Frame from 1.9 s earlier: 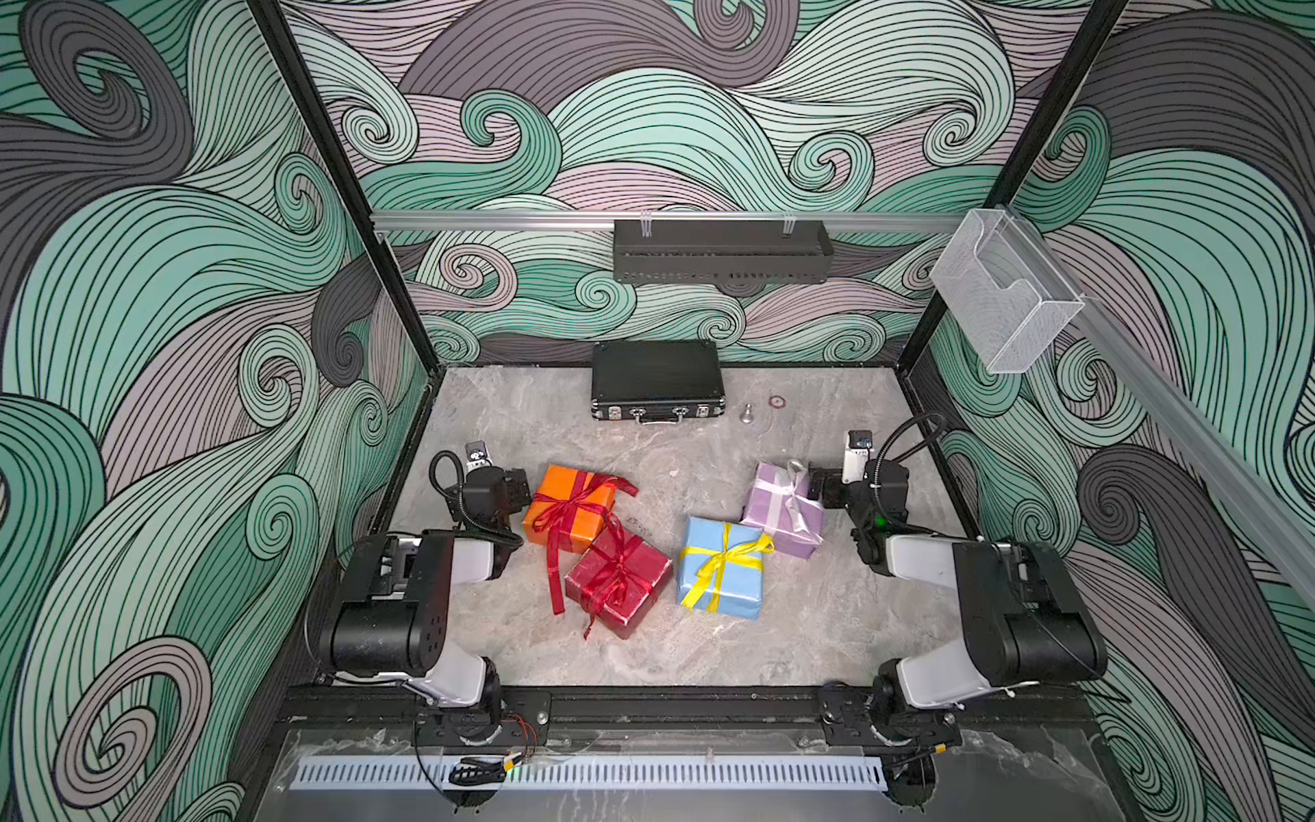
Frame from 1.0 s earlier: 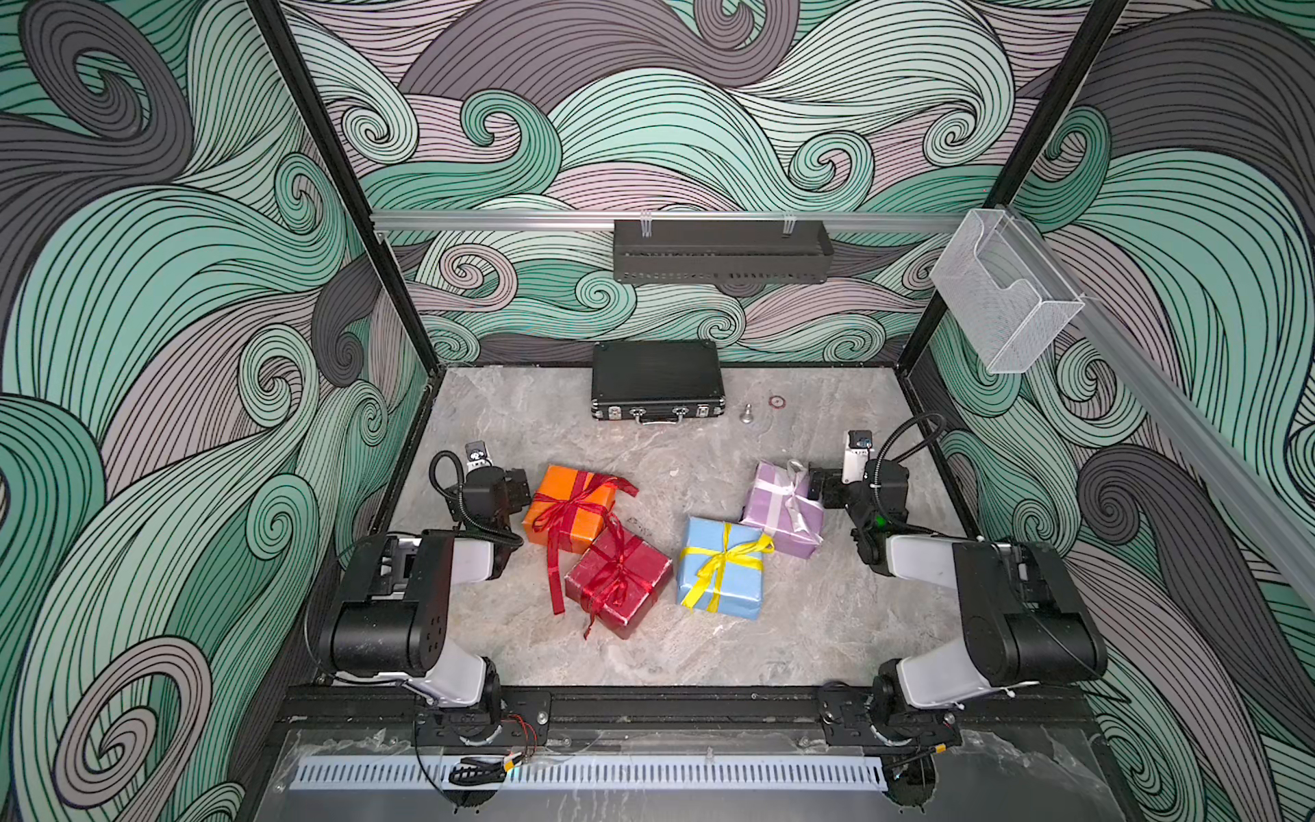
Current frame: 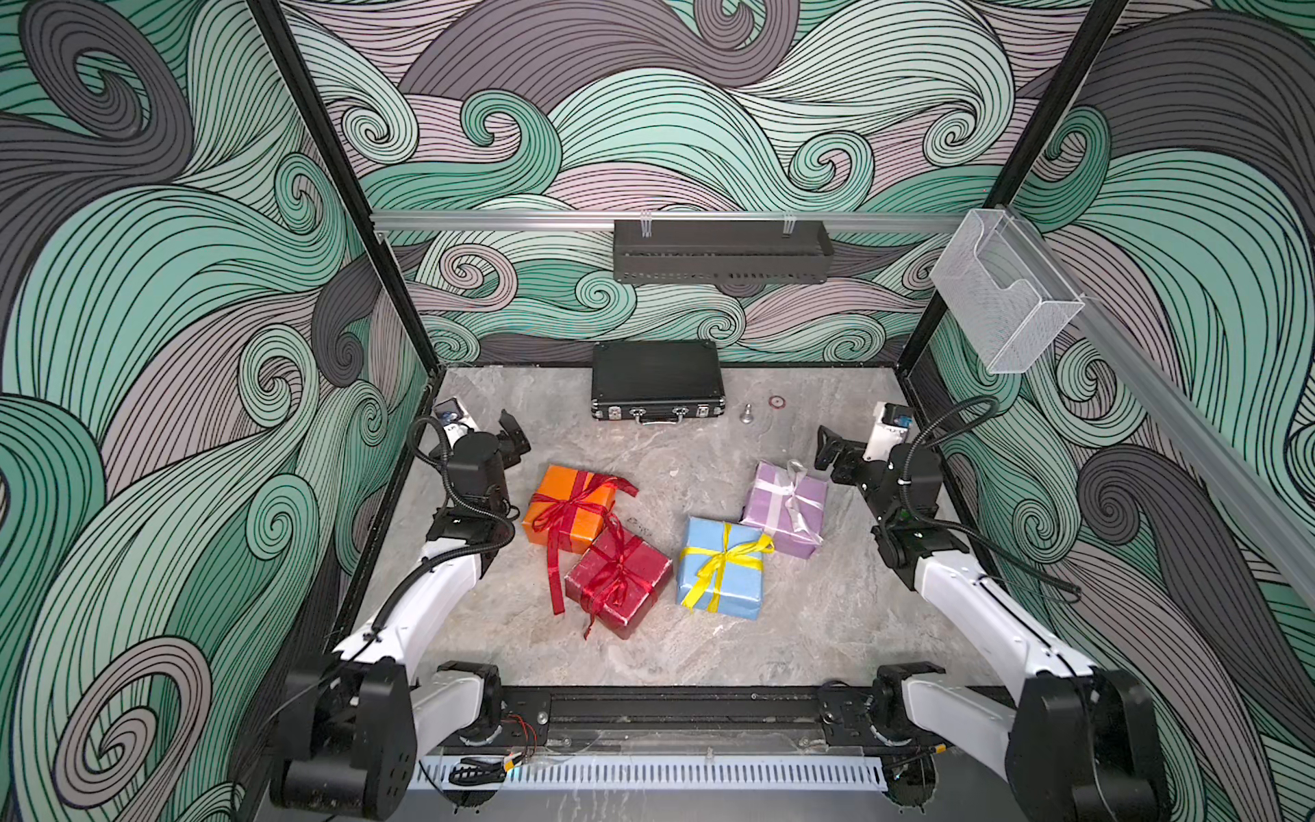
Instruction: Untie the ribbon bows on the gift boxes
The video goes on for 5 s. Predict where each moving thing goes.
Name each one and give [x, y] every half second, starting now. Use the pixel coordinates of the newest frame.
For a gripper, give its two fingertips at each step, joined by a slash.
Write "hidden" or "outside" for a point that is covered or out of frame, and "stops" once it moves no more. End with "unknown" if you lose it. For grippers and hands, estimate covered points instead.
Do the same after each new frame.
orange gift box with red bow: [571, 508] [571, 508] [571, 508] [571, 508] [570, 506] [563, 497] [550, 483] [544, 475] stops
red gift box with red bow: [618, 577] [618, 577] [618, 577] [618, 577] [616, 577] [601, 574] [584, 557] [573, 547] stops
robot's left gripper: [450, 437]/[502, 413] [498, 421]/[541, 392] [533, 507]/[584, 492] [593, 572]/[643, 574] [680, 635]/[699, 644] [630, 608]/[638, 609] [608, 574]/[632, 571] [631, 571]/[667, 573] [634, 558]/[676, 565] [645, 511]/[673, 512] [654, 539]/[681, 537]
robot's right gripper: [821, 429]/[870, 437] [813, 439]/[845, 461] [660, 523]/[686, 509] [716, 556]/[747, 541] [807, 560]/[833, 565] [774, 565]/[797, 570] [745, 563]/[761, 564] [725, 537]/[742, 536] [725, 542]/[748, 540] [690, 612]/[711, 609] [681, 617]/[697, 616]

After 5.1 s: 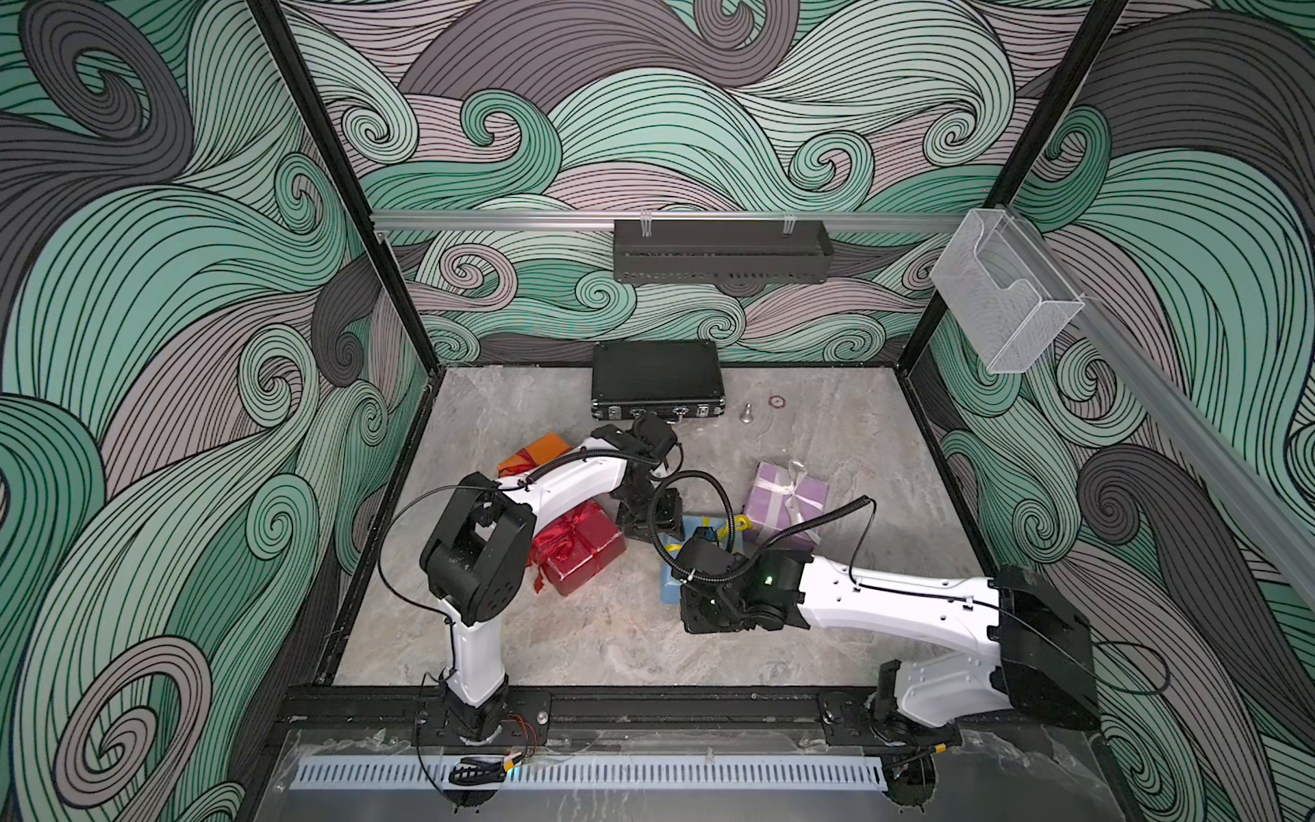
yellow ribbon: [705, 555] [705, 555] [705, 555] [705, 555] [708, 554] [713, 554] [718, 553] [730, 562] [738, 570] stops
robot's left gripper: [656, 541]/[683, 539] [657, 541]/[683, 539] [656, 541]/[682, 538] [656, 541]/[683, 538] [656, 542]/[683, 539] [656, 543]/[683, 540] [656, 543]/[683, 540] [655, 542]/[685, 539] [646, 538]/[690, 534] [645, 521]/[691, 524] [614, 505]/[660, 506]
robot's right gripper: [683, 615]/[696, 615] [687, 601]/[688, 601] [668, 601]/[691, 602] [677, 598]/[678, 598] [662, 598]/[663, 597] [702, 558]/[702, 557] [761, 495]/[762, 494] [833, 468]/[836, 468] [837, 499]/[858, 501] [769, 536]/[797, 540] [708, 554]/[731, 549]

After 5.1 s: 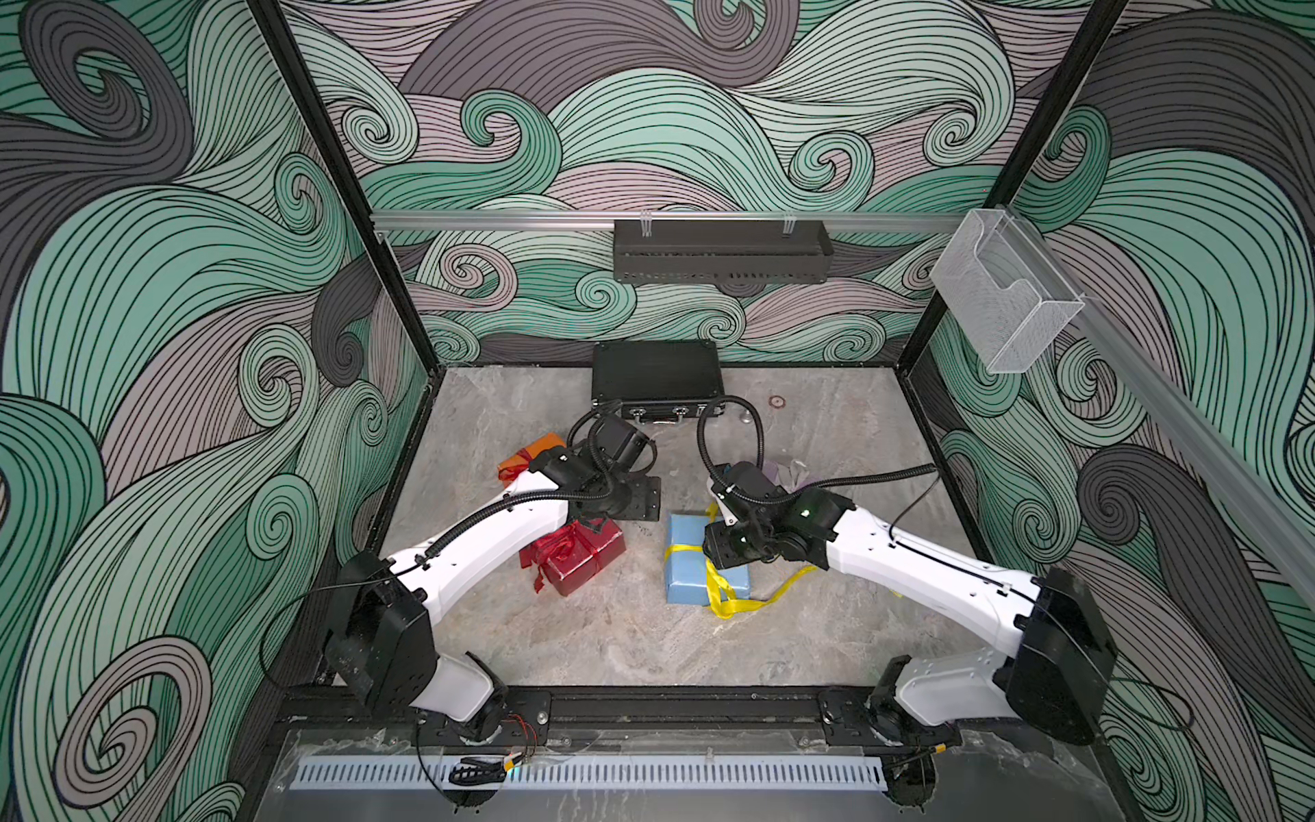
blue gift box: [707, 559] [707, 559] [707, 559] [707, 559] [707, 559] [707, 559] [706, 560] [705, 561] [699, 547] [701, 538] [701, 526]
yellow ribbon: [742, 575] [744, 577] [744, 573] [744, 568] [744, 565] [744, 565] [743, 566] [740, 567] [727, 553] [717, 514] [792, 446]
robot's left gripper: [611, 503]/[657, 503] [591, 492]/[638, 487] [587, 490]/[634, 483] [584, 489]/[632, 480] stops
robot's right gripper: [705, 549]/[727, 544] [688, 546]/[694, 544] [665, 451]/[674, 452] [706, 465]/[739, 461] [711, 555]/[731, 543] [701, 560]/[722, 542] [705, 552]/[712, 547] [706, 547]/[707, 546] [701, 505]/[702, 504] [716, 412]/[716, 412] [775, 297]/[776, 297]

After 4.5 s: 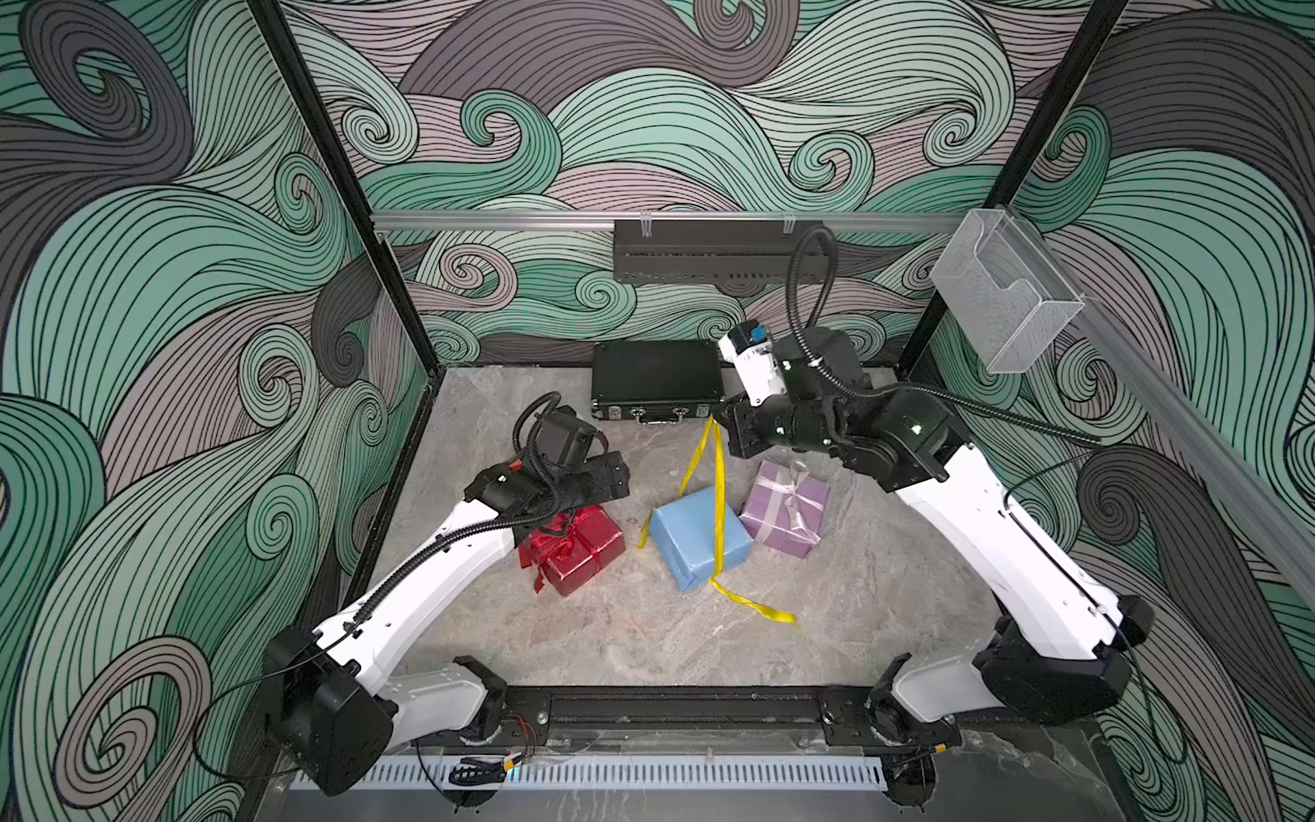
blue gift box: [701, 538] [701, 526] [701, 514] stops
yellow ribbon: [717, 514] [792, 446] [866, 378] [963, 329] [970, 414] [915, 500] [881, 493] [869, 493] stops
robot's left gripper: [578, 484]/[625, 472] [581, 485]/[627, 473] [591, 488]/[636, 476] [596, 490]/[641, 479] [601, 493]/[645, 483] [604, 497]/[649, 488] [607, 498]/[652, 490] [614, 500]/[661, 495] [613, 503]/[663, 500] [671, 534]/[717, 557] [701, 570]/[742, 581]
robot's right gripper: [716, 412]/[716, 412] [775, 297]/[776, 297] [903, 252]/[905, 252] [1150, 160]/[1152, 160] [1186, 127]/[1189, 127] [976, 290]/[977, 290] [880, 368]/[881, 368] [838, 409]/[867, 433] [858, 391]/[896, 425] [827, 479]/[874, 504] [809, 457]/[854, 480]

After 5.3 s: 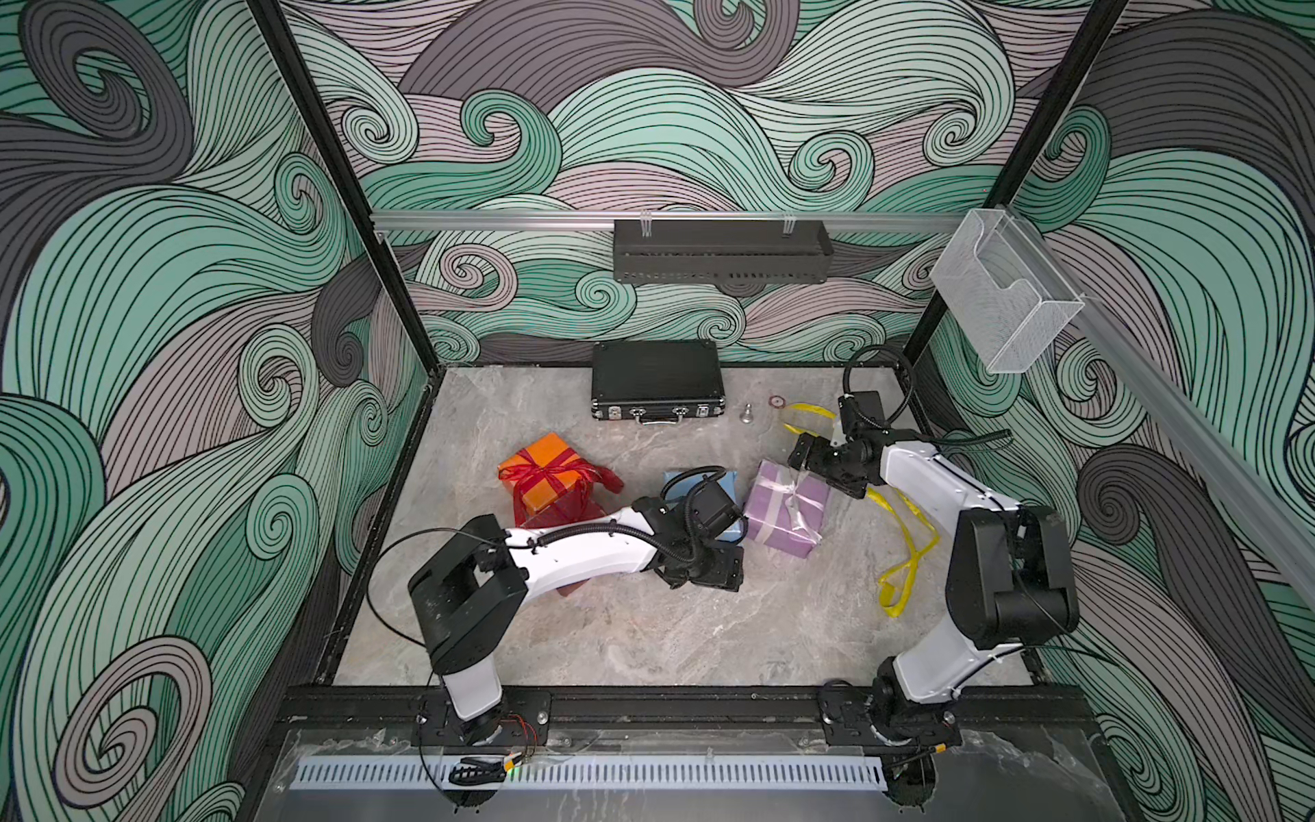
blue gift box: [705, 506] [693, 488] [691, 450] stops
purple gift box: [785, 508] [768, 513] [744, 536] [710, 540] [695, 542] stops
white ribbon: [787, 497] [768, 507] [743, 530] [705, 533] [688, 532] [691, 534] [694, 536] [694, 536] [694, 539] stops
robot's left gripper: [698, 572]/[739, 577] [675, 526]/[713, 521] [667, 470]/[704, 464] [607, 438]/[660, 433] [572, 460]/[617, 449] [641, 499]/[671, 496] [646, 539]/[682, 541] [647, 547]/[683, 549] stops
robot's right gripper: [790, 460]/[832, 481] [763, 471]/[805, 486] [744, 497]/[786, 509] [692, 491]/[735, 496] [686, 480]/[734, 470] [763, 552]/[781, 550] [727, 542]/[757, 539] [729, 535]/[753, 536] [723, 534]/[737, 536] [724, 545]/[732, 547] [720, 556]/[729, 560]

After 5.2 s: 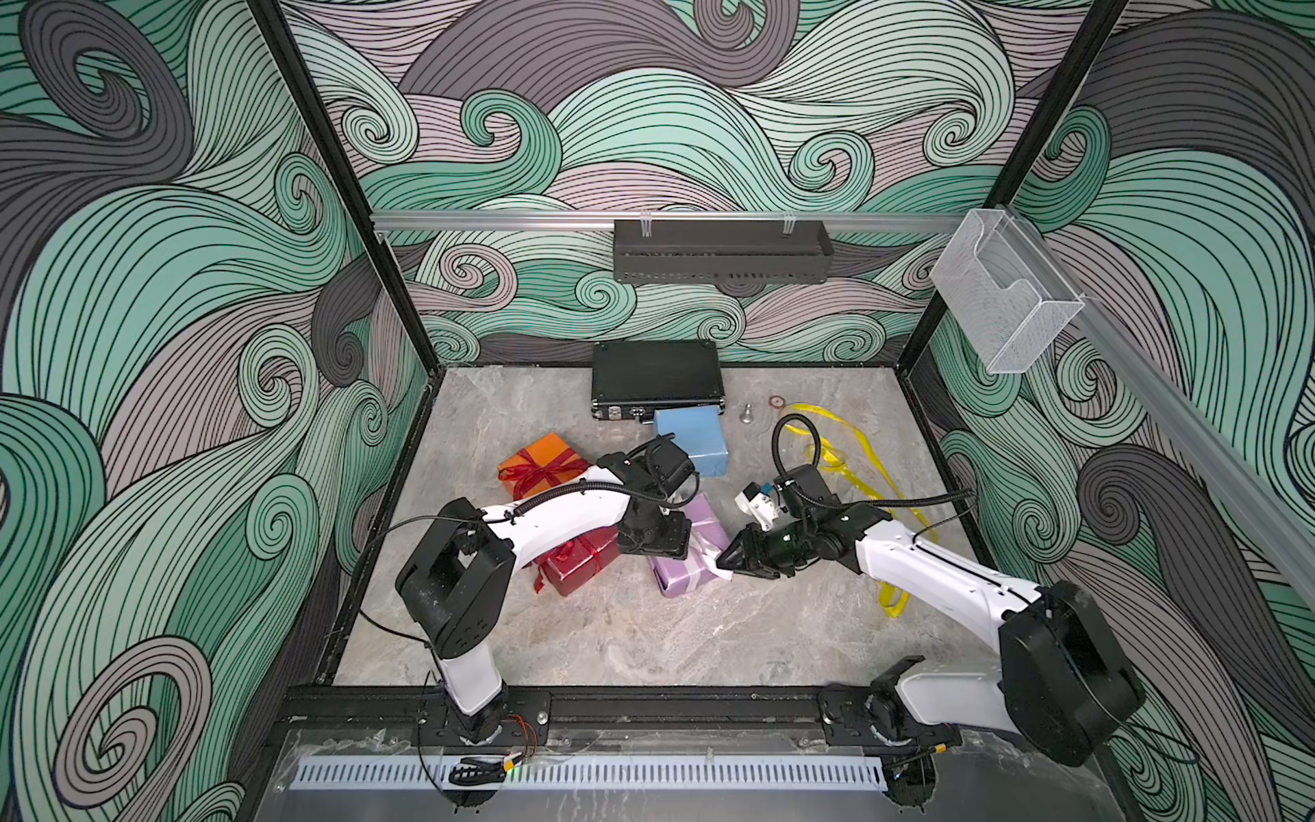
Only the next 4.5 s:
purple gift box: [686, 545] [686, 545] [690, 551] [709, 574] [721, 567] [725, 548] [718, 558] stops
white ribbon: [697, 549] [694, 549] [697, 551] [714, 561] [738, 561] [737, 543] [736, 548] [731, 540] stops
robot's left gripper: [649, 553]/[685, 556] [648, 552]/[685, 556] [647, 551]/[684, 555] [646, 547]/[682, 551] [651, 539]/[691, 543] [685, 538]/[721, 539] [693, 536]/[727, 532] [681, 530]/[714, 528] stops
robot's right gripper: [717, 565]/[727, 568] [705, 579]/[713, 580] [704, 570]/[705, 570] [730, 546]/[730, 546] [740, 525]/[740, 525] [736, 514]/[737, 514] [737, 512]/[738, 512] [742, 507]/[743, 507] [749, 499]/[750, 499] [771, 485]/[772, 485]

